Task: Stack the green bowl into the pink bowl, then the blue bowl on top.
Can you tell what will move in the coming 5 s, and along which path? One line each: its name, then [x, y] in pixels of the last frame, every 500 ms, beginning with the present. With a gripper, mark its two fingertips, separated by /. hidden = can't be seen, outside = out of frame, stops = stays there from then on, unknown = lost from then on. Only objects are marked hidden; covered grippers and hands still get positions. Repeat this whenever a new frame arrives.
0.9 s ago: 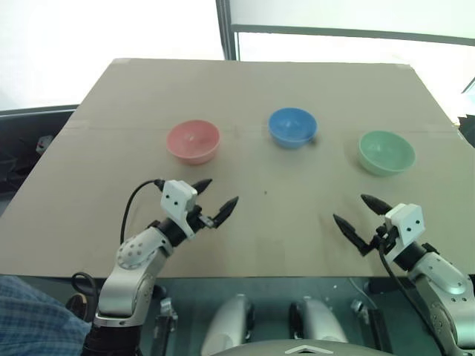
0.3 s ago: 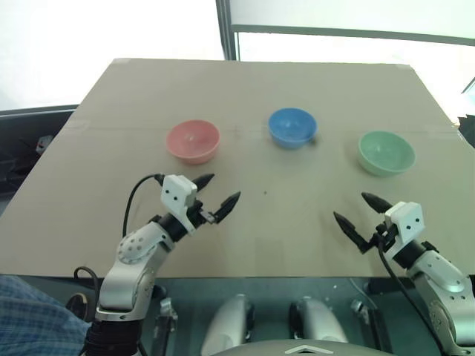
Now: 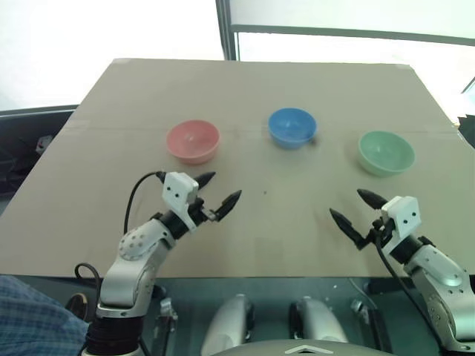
pink bowl: [193, 142] [193, 142] [193, 142] [203, 144] [213, 145] [267, 177] [275, 183] stops
green bowl: [387, 153] [387, 153] [387, 153] [387, 153] [387, 153] [387, 153] [384, 153] [385, 153] [386, 153] [377, 150] [332, 136]
left gripper: [216, 172]/[242, 190] [219, 158]/[247, 174] [194, 147]/[218, 162] [210, 148]/[225, 164] [225, 150]/[232, 165] [278, 188]/[276, 206] [283, 164]/[288, 195] [228, 165]/[239, 194] [194, 153]/[211, 184] [196, 148]/[213, 180] [195, 149]/[211, 180]
right gripper: [357, 190]/[330, 208] [312, 171]/[292, 208] [312, 170]/[291, 205] [317, 167]/[295, 202] [322, 165]/[300, 199] [321, 160]/[298, 194] [324, 163]/[300, 195] [364, 150]/[337, 173] [376, 151]/[358, 169] [365, 153]/[353, 167] [326, 154]/[314, 165]

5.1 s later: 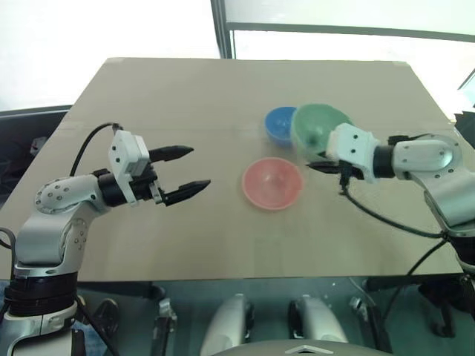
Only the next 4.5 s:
green bowl: [323, 133] [276, 181] [276, 179] [271, 180] [267, 181] [268, 181] [270, 180] [272, 179] [275, 178] [276, 177]
blue bowl: [289, 127] [292, 127] [289, 127] [288, 125] [294, 123] [289, 98] [277, 146] [273, 164] [275, 173] [276, 177]
left gripper: [194, 149]/[211, 180] [201, 149]/[217, 180] [201, 147]/[217, 179] [180, 136]/[204, 163] [167, 134]/[194, 159] [169, 134]/[196, 159] [186, 131]/[209, 157] [190, 140]/[211, 165] [187, 162]/[208, 184] [189, 172]/[211, 194]
right gripper: [318, 154]/[306, 165] [265, 173]/[264, 200] [290, 106]/[285, 143] [287, 122]/[275, 140] [286, 130]/[277, 143] [283, 113]/[276, 125] [281, 168]/[276, 182] [305, 187]/[297, 205] [348, 195]/[334, 220] [373, 195]/[353, 221]

